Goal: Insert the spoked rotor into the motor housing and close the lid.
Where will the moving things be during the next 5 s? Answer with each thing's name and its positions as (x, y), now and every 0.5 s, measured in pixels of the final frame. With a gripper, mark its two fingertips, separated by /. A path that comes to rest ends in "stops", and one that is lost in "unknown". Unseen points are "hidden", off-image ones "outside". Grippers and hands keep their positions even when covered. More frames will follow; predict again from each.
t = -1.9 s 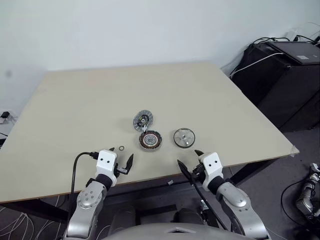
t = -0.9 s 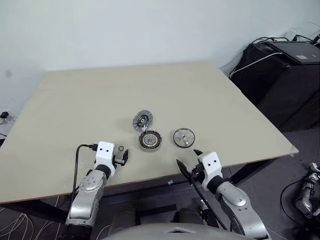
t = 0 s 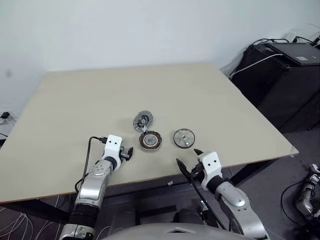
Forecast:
small metal ring: (122, 148) hidden hidden hidden (150, 141) (149, 141) (149, 140) (149, 140) (148, 140) (148, 140) hidden
left gripper: (115, 144)/(133, 147) (121, 147)/(126, 149) (142, 134)/(145, 134) (147, 138)/(150, 138) (146, 137)/(157, 140) (137, 136)/(145, 138) (124, 143)/(127, 143) (123, 151)/(126, 150) stops
right gripper: (176, 158)/(194, 149) (176, 157)/(194, 149) (176, 157)/(194, 148) (176, 158)/(194, 149) (177, 158)/(195, 149) (176, 155)/(190, 148) (167, 145)/(173, 142) (153, 142)/(156, 140) (150, 142)/(152, 140) stops

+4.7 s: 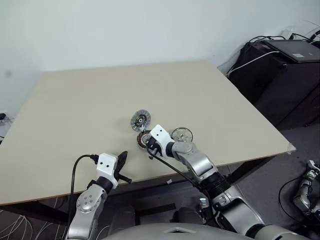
right gripper: (148, 142)/(150, 140) (148, 140)/(150, 139) (147, 139)/(150, 137) (146, 140)/(148, 138) (149, 142)/(151, 140) (144, 132)/(146, 130) (146, 140)/(148, 139) (161, 121)/(162, 119) (162, 130)/(163, 129) (149, 137)/(151, 135) (143, 140)/(146, 137)

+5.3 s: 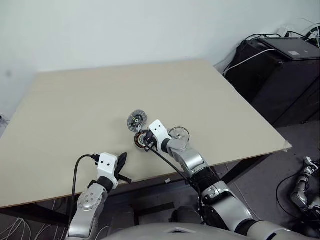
spoked rotor: (179, 136) (179, 136) (179, 136) (179, 136) (179, 136) (179, 130) (167, 125) (143, 138) (144, 136) (145, 136) (145, 138)
right gripper: (143, 140)/(146, 137) (153, 124)/(158, 123) (181, 131)/(199, 130) (178, 133)/(190, 136) (176, 136)/(180, 141) (178, 132)/(181, 137) (168, 130)/(171, 134) (145, 143)/(147, 146) (145, 140)/(147, 143) (145, 139)/(147, 143) (151, 140)/(154, 144)

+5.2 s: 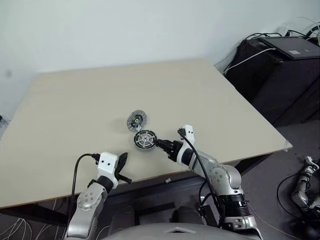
spoked rotor: (145, 139) (145, 139) (145, 139) (144, 139) (144, 140) (145, 140) (146, 139) (152, 138) (166, 137) (157, 139) (152, 141)
motor housing with copper coils: (146, 140) (146, 140) (145, 140) (145, 141) (145, 141) (146, 141) (146, 141) (152, 139) (166, 139) (157, 141) (153, 142)
round grey motor lid: (137, 121) (137, 121) (136, 121) (136, 121) (136, 121) (137, 121) (139, 121) (154, 119) (179, 123) (174, 128) (169, 129)
left gripper: (125, 152)/(127, 152) (126, 151)/(129, 151) (126, 152)/(130, 152) (128, 153)/(132, 153) (130, 153)/(133, 153) stops
right gripper: (154, 141)/(157, 145) (156, 135)/(159, 134) (147, 138)/(150, 135) (146, 141)/(149, 136) (149, 146)/(151, 135) (147, 153)/(149, 133) (150, 152)/(152, 132) (154, 150)/(158, 130) (160, 145)/(172, 128) (147, 142)/(159, 128) (136, 138)/(150, 123)

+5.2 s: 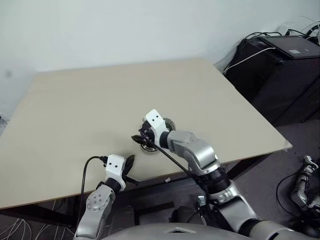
round grey motor lid: (166, 129) (168, 130) (167, 130) (165, 131) (162, 132) (156, 136) (151, 142) stops
left gripper: (131, 155)/(134, 155) (132, 155)/(135, 155) (131, 155)/(134, 155) (130, 156)/(133, 156) (129, 157)/(133, 157) (129, 157)/(132, 157) (129, 156)/(132, 156) (129, 156)/(132, 156) (128, 157)/(131, 157) (126, 158)/(129, 158) (125, 158)/(128, 157)
right gripper: (131, 137)/(146, 121) (157, 138)/(154, 110) (188, 140)/(196, 123) (183, 138)/(192, 128) (169, 133)/(174, 128) (156, 135)/(158, 132) (151, 139)/(153, 136) (148, 140)/(155, 129) (146, 146)/(155, 129) (147, 149)/(154, 133) (147, 146)/(154, 133)

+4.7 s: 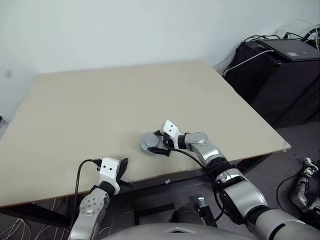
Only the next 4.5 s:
left gripper: (125, 158)/(128, 158) (125, 157)/(127, 157) (126, 156)/(129, 155) (126, 155)/(130, 155) (127, 156)/(130, 155) (128, 156)/(131, 155) (132, 149)/(135, 149) (141, 133)/(143, 134) (144, 137)/(146, 139) (144, 137)/(146, 139)

